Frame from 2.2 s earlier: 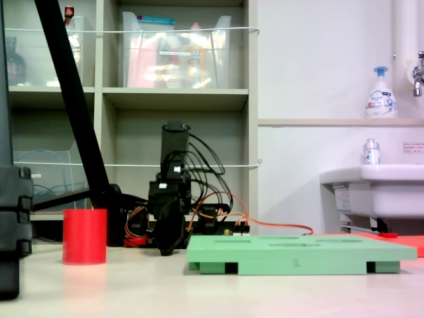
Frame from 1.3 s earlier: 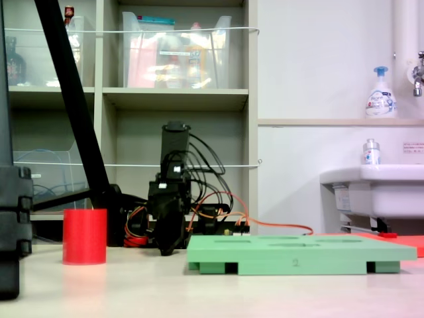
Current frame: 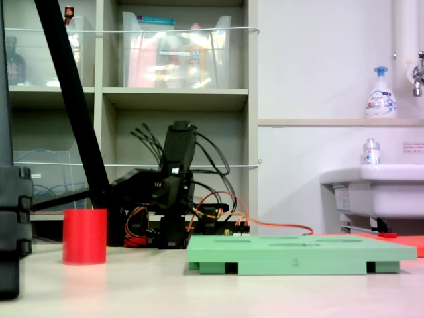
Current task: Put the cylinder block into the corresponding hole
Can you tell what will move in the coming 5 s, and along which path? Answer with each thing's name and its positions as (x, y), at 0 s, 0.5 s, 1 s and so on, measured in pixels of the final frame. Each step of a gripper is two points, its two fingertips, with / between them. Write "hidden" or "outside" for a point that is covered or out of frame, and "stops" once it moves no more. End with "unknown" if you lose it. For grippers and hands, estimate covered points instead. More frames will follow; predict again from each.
red cylinder block: (85, 237) (85, 237) (85, 237) (85, 237) (84, 237) (85, 238) (89, 238) (90, 238) (105, 208) (150, 154) (222, 147)
black robot gripper: (111, 189)/(108, 188) (100, 198)/(93, 197) (107, 217)/(88, 215) (112, 239)/(76, 233) (107, 243)/(70, 237) (108, 246)/(68, 241) (110, 249)/(65, 244) (108, 248)/(62, 246) (122, 216)/(79, 215) (172, 161)/(130, 161) (246, 157)/(203, 156)

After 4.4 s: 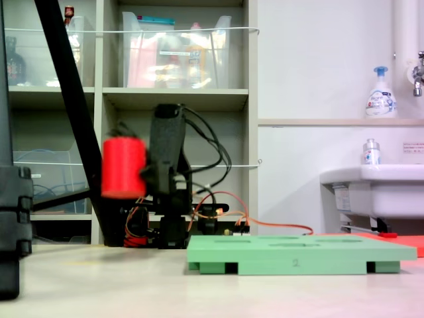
red cylinder block: (124, 168) (216, 141) (246, 174) (276, 208) (281, 216) (285, 218) (280, 218) (276, 216) (280, 218) (284, 219) (284, 220)
black robot gripper: (142, 174)/(103, 174) (241, 150)/(196, 150) (269, 182)/(229, 183) (296, 215)/(261, 216) (299, 224)/(266, 225) (303, 227)/(269, 228) (299, 226)/(265, 226) (295, 223)/(261, 224) (298, 227)/(265, 227) (302, 230)/(269, 230) (300, 229)/(264, 227)

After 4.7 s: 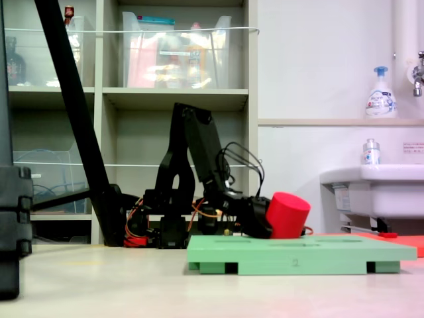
red cylinder block: (286, 220) (284, 220) (283, 221) (283, 221) (281, 224) (277, 230) (277, 234) stops
black robot gripper: (303, 231)/(270, 231) (299, 228)/(259, 224) (303, 226)/(258, 223) (309, 225)/(265, 225) (300, 227)/(267, 227) (285, 215)/(264, 215) (274, 177)/(270, 178) (223, 152)/(219, 153) (173, 235)/(170, 235) (167, 254)/(163, 254) (166, 254)/(162, 254)

